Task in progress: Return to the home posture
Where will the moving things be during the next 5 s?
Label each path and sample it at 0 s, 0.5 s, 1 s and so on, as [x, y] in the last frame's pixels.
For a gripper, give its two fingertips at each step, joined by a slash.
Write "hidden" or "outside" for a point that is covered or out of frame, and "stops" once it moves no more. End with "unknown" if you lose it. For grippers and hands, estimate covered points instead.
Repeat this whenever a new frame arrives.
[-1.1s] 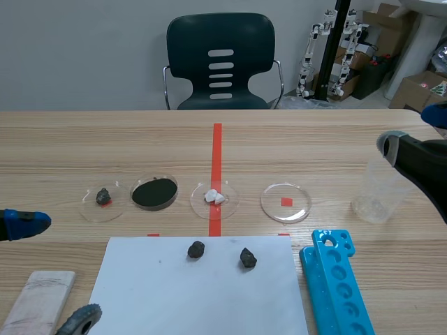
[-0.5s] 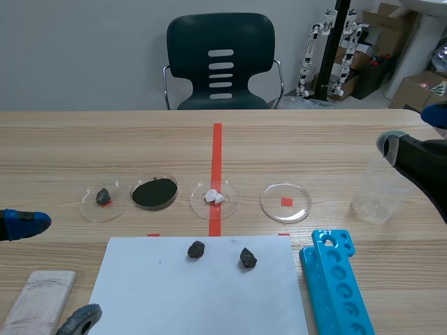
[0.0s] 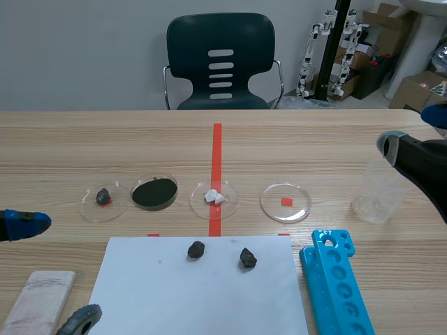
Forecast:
left gripper: [49, 221]/[98, 309] [49, 221]/[98, 309] [54, 207]/[102, 294] [61, 183]/[106, 265] [59, 176]/[105, 251] [58, 186]/[103, 260] stops
right gripper: [423, 114]/[383, 139] [424, 112]/[380, 139] [424, 104]/[367, 141] [420, 99]/[353, 145] [414, 104]/[346, 149] [351, 117]/[292, 188] [351, 139]/[288, 207] [357, 195]/[296, 265] [357, 212]/[296, 290] stops

